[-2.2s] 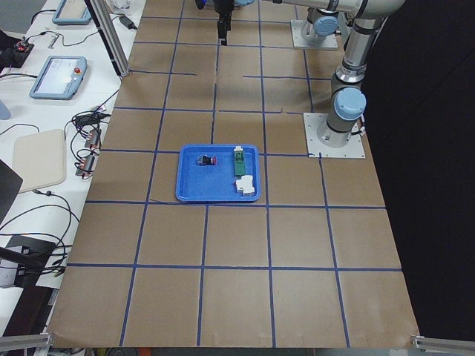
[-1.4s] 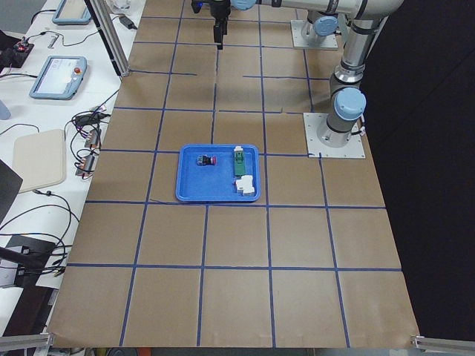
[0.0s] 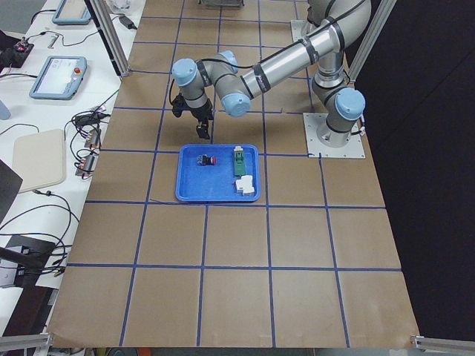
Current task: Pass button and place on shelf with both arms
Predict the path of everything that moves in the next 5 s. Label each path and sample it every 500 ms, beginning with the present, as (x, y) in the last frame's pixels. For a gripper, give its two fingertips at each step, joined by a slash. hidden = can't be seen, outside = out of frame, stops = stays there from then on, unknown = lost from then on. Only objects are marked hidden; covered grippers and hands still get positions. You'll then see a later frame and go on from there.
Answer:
red and black push button: (207, 160) (207, 160) (207, 160) (207, 160) (206, 160) (198, 156) (200, 122) (202, 87) (204, 59) hidden hidden
robot's left gripper: (209, 140)/(212, 122) (205, 162)/(210, 146) (206, 169)/(211, 152) (212, 170)/(216, 154) (213, 168)/(215, 161) (202, 163)/(207, 157) (190, 131)/(197, 127) (195, 90)/(202, 89) (205, 61)/(212, 61) (218, 35)/(224, 35) (227, 15)/(234, 15)

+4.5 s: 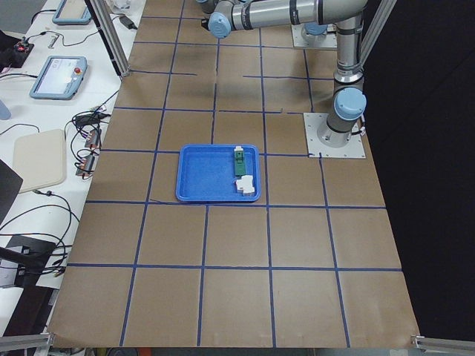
robot's left gripper: (217, 37)/(224, 37) (227, 16)/(233, 16) (231, 3)/(237, 4) outside outside outside outside outside outside stops

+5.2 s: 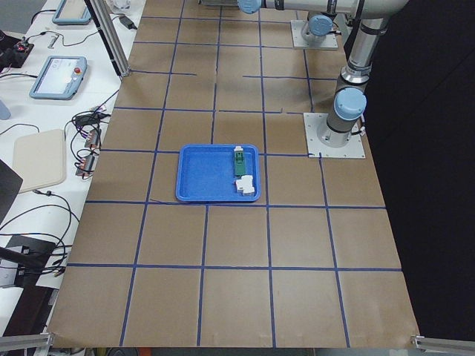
robot's left gripper: outside outside outside (222, 0)/outside (214, 26)/(230, 18) (217, 37)/(227, 25) (222, 45)/(227, 32) (231, 46)/(232, 32) stops

